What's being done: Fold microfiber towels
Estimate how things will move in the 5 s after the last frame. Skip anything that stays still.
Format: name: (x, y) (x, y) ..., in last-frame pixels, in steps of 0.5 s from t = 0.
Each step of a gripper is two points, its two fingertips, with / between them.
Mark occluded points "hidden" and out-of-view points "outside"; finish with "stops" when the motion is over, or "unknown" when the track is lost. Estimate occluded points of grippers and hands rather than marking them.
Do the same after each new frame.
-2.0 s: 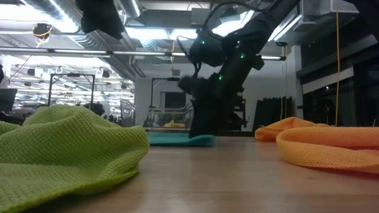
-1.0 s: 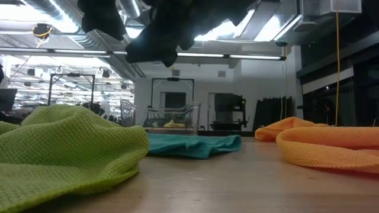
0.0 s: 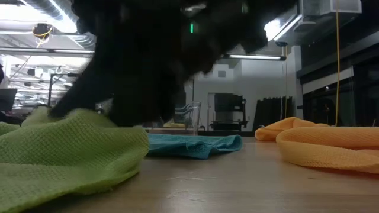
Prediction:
lime green microfiber towel: (62, 155) (129, 84) (206, 25) (259, 66) (269, 127) (271, 128) (276, 128) (280, 126) (280, 125) (280, 126) (277, 126)
orange microfiber towel: (340, 149) (340, 149) (340, 149) (340, 149) (340, 149) (340, 149) (340, 149) (340, 149) (340, 149) (338, 148) (324, 141)
robot's left gripper: (115, 44)/(116, 40) (115, 44)/(116, 40) (115, 44)/(116, 40) (115, 44)/(116, 39) (114, 43)/(116, 39) (113, 42)/(114, 37) (112, 58)/(113, 54) (105, 51)/(104, 46) (97, 47)/(95, 40) stops
robot's right gripper: (58, 137)/(91, 149) (74, 129)/(78, 132) outside (261, 19)/(265, 20) (256, 25)/(268, 30) (237, 92)/(253, 100) (280, 122)/(296, 119) (266, 76)/(279, 78) (289, 55)/(306, 68) outside outside

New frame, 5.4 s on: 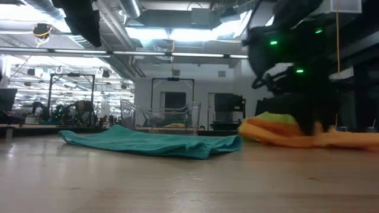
teal microfiber towel: (152, 144) (152, 144) (152, 144) (152, 144) (152, 144) (152, 144) (152, 144) (152, 143) (153, 143) (157, 135) (239, 94)
orange microfiber towel: (313, 135) (308, 135) (304, 134) (299, 133) stops
robot's left gripper: (99, 45)/(98, 39) (104, 45)/(103, 39) (127, 10)/outside (166, 11)/outside (203, 80)/(213, 64) (198, 110)/(215, 91) (196, 148)/(214, 142) (185, 157)/(200, 158) (189, 173)/(192, 174) (196, 146)/(196, 146) outside
robot's right gripper: (305, 139)/(321, 131) (265, 130)/(279, 126) (238, 86)/(245, 87) (266, 78)/(251, 82) (273, 133)/(248, 129) (250, 134)/(227, 127) (246, 142)/(223, 134) (252, 161)/(232, 152) (235, 156)/(232, 154) (237, 140)/(237, 140) (282, 2)/(282, 2)

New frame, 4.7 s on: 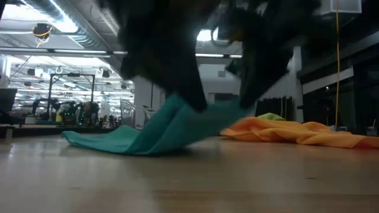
teal microfiber towel: (161, 130) (290, 71) (232, 108) (206, 126) (214, 132) (231, 141) (248, 149) (261, 156) stops
robot's left gripper: (202, 104)/(202, 104) outside outside (185, 53)/(185, 53) (242, 68)/(242, 68) (290, 84)/(296, 81) (315, 76)/(360, 45) outside (188, 25)/(198, 2) (168, 119)/(176, 115) (168, 130)/(177, 128)
robot's right gripper: (243, 105)/(243, 105) outside (217, 21)/(217, 21) (197, 68)/(197, 68) (246, 115)/(246, 115) (272, 134)/(269, 133) (294, 128)/(282, 125) (317, 49)/(306, 55) (316, 69)/(316, 80) (294, 111)/(300, 122) (292, 132)/(299, 141)

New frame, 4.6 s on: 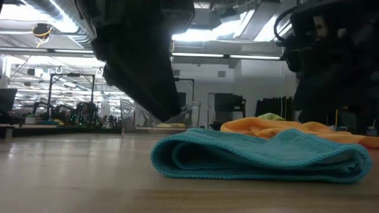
teal microfiber towel: (261, 156) (261, 156) (261, 156) (261, 155) (265, 147) (268, 149) (268, 153) stops
robot's left gripper: (168, 121)/(176, 117) (168, 131)/(176, 130) (168, 131)/(177, 130) (168, 131)/(177, 130) (166, 132)/(174, 130) (166, 132)/(174, 130) (168, 52)/(176, 36) (187, 56)/(198, 36) (225, 43)/(233, 9) (209, 82)/(208, 50) (202, 125)/(179, 132)
robot's right gripper: (292, 115)/(298, 125) (291, 132)/(298, 141) (282, 137)/(289, 146) (280, 124)/(280, 125) (271, 111)/(271, 111) (278, 114)/(280, 118) (270, 84)/(272, 93) (283, 75)/(281, 86) (333, 51)/(308, 68) (344, 88)/(290, 113) (373, 157)/(301, 151)

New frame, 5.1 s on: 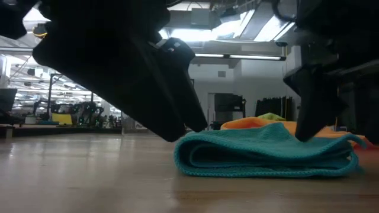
teal microfiber towel: (268, 153) (268, 154) (266, 152) (265, 149) (276, 105) (284, 86) (280, 95) (280, 99) (284, 96) (287, 105) (261, 131)
robot's left gripper: (202, 130)/(180, 140) (206, 158)/(190, 178) (201, 179)/(190, 201) (193, 189)/(193, 193) (201, 76)/(201, 75) outside (204, 78)/(204, 78) (197, 59)/(203, 38) (193, 58)/(203, 15) (199, 57)/(207, 16) (204, 63)/(211, 22)
robot's right gripper: (365, 150)/(297, 143) (377, 183)/(304, 160) (370, 206)/(306, 177) (333, 189)/(314, 180) outside outside outside outside outside outside (358, 77)/(350, 114)

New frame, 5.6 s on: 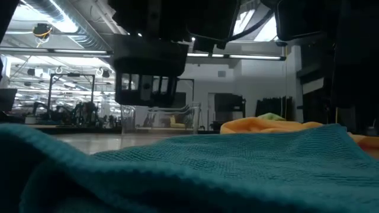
teal microfiber towel: (207, 176) (207, 176) (207, 176) (207, 176) (207, 176) (207, 176) (207, 176) (212, 176) (221, 176) (254, 171) (299, 161)
robot's left gripper: (176, 59)/outside outside (100, 23)/outside (144, 26)/(140, 6) (143, 22)/outside (162, 101)/(178, 60) (154, 154)/(174, 127) (165, 164)/(186, 137) (191, 167)/(211, 140) (208, 157)/(212, 154) (223, 121)/(223, 121)
robot's right gripper: (339, 84)/(334, 117) (311, 53)/(312, 79) (314, 18)/(314, 42) (311, 14)/(311, 39) (295, 48)/(302, 83) (311, 101)/(324, 135) (290, 125)/(306, 151) (290, 155)/(304, 182) (299, 158)/(305, 182) (310, 177)/(311, 178) (308, 126)/(308, 126)

